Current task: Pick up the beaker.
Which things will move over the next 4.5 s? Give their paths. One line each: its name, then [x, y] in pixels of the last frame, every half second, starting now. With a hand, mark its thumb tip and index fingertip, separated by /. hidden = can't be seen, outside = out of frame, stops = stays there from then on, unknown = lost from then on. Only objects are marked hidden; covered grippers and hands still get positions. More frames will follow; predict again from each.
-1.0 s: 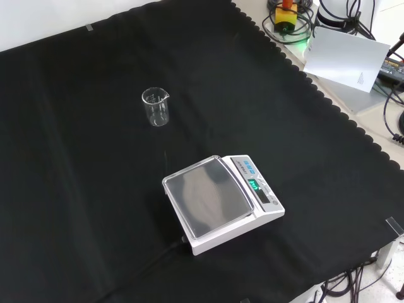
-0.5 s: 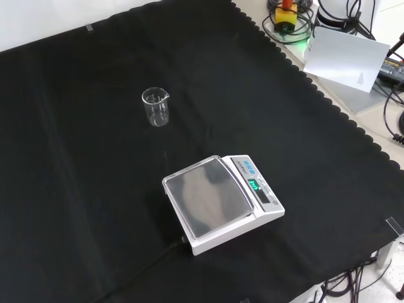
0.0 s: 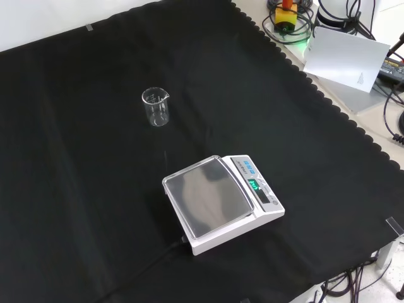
white robot hand: outside outside [202, 54]/[145, 39] [190, 73]/[136, 61] [174, 91]/[123, 80] [164, 103]/[116, 92] [162, 110]/[115, 99] [160, 117]/[116, 108] [162, 113]/[125, 108] [164, 111]/[131, 107]

